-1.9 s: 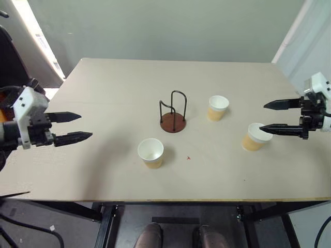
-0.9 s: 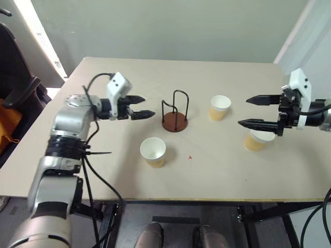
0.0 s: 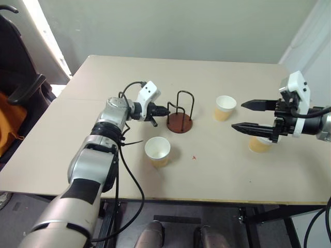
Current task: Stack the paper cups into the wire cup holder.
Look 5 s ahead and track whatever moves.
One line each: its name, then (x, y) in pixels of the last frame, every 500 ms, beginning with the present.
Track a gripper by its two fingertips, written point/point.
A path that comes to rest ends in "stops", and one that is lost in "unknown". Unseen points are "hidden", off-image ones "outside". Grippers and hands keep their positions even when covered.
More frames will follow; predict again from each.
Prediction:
wire cup holder with wooden base: (180, 115) (198, 120) (202, 148) (204, 153) (201, 155) (198, 155) (196, 155) (194, 155) (192, 154) stops
yellow paper cup: (263, 138) (266, 140) (266, 139) (265, 139) (267, 139) (265, 138) (263, 137) (243, 133) (219, 128) (201, 130) (191, 146)
yellow paper cup: (224, 108) (228, 109) (228, 109) (228, 109) (228, 109) (226, 108) (223, 107) (222, 107) (219, 106) stops
left gripper: (169, 111)/(171, 113) (185, 113)/(186, 114) (192, 134)/(192, 136) (196, 137)/(195, 140) (197, 127)/(191, 144) (184, 124)/(177, 149) (168, 123)/(161, 154) (163, 118)/(161, 148) (158, 119)/(156, 149) (155, 119)/(155, 147) (156, 110)/(159, 137)
right gripper: (241, 105)/(231, 126) (248, 116)/(241, 137) (248, 136)/(244, 161) (246, 142)/(243, 169) (251, 141)/(247, 166) (258, 137)/(253, 159) (266, 134)/(260, 150) (244, 134)/(241, 144) (223, 130)/(220, 138) (208, 124)/(207, 132) (210, 93)/(210, 113)

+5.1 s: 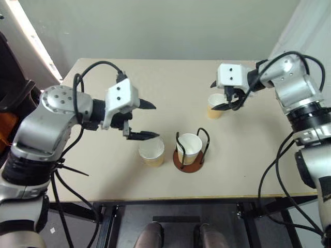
yellow paper cup: (217, 106) (216, 105) (216, 105) (209, 101) (195, 111) (189, 131) (187, 139) (186, 145) (187, 145) (188, 146) (190, 146)
yellow paper cup: (152, 152) (152, 152) (152, 153) (151, 154) (149, 154) (147, 153) (147, 153) (147, 153) (148, 153) (144, 153) (141, 154)
left gripper: (157, 108)/(160, 135) (160, 107)/(167, 131) (164, 106)/(173, 128) (153, 103)/(160, 128) (144, 109)/(144, 138) (146, 119)/(144, 147) (145, 118)/(141, 145) (144, 119)/(139, 144) (146, 129)/(138, 151) (151, 137)/(142, 156) (147, 141)/(146, 145)
right gripper: (210, 87)/(211, 109) (210, 95)/(211, 108) (210, 102)/(211, 107) (210, 102)/(209, 107) (202, 116)/(201, 120) (197, 130)/(201, 138) (196, 122)/(207, 141) (196, 116)/(213, 143) (187, 112)/(197, 142) (184, 111)/(189, 142) (204, 117)/(212, 148)

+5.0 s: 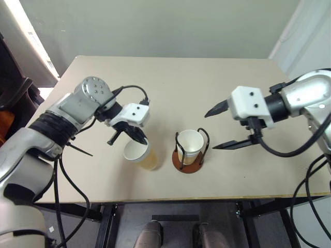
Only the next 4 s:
wire cup holder with wooden base: (189, 153) (194, 154) (197, 156) (200, 157) (200, 157) (200, 157) (198, 157) (196, 157) (190, 154)
yellow paper cup: (189, 149) (194, 150) (198, 151) (201, 152) (201, 152) (202, 152) (200, 152) (197, 152) (191, 150)
yellow paper cup: (190, 146) (195, 146) (199, 148) (201, 148) (202, 148) (203, 149) (201, 149) (198, 149) (192, 147)
yellow paper cup: (141, 154) (170, 113) (193, 121) (197, 129) (199, 133) (201, 136) (202, 145) (199, 145) (192, 143)
left gripper: (147, 141)/(146, 145) (175, 95)/(173, 100) (204, 107)/(202, 112) (210, 116)/(208, 120) (213, 117)/(206, 126) (220, 115)/(199, 133) (209, 102)/(191, 125) (115, 104)/(110, 131) (82, 116)/(88, 137)
right gripper: (204, 117)/(212, 148) (253, 114)/(253, 148) (261, 117)/(258, 153) (264, 120)/(259, 157) (265, 121)/(259, 159) (264, 120)/(257, 157) (255, 122)/(252, 159) (258, 110)/(257, 139) (256, 107)/(256, 133)

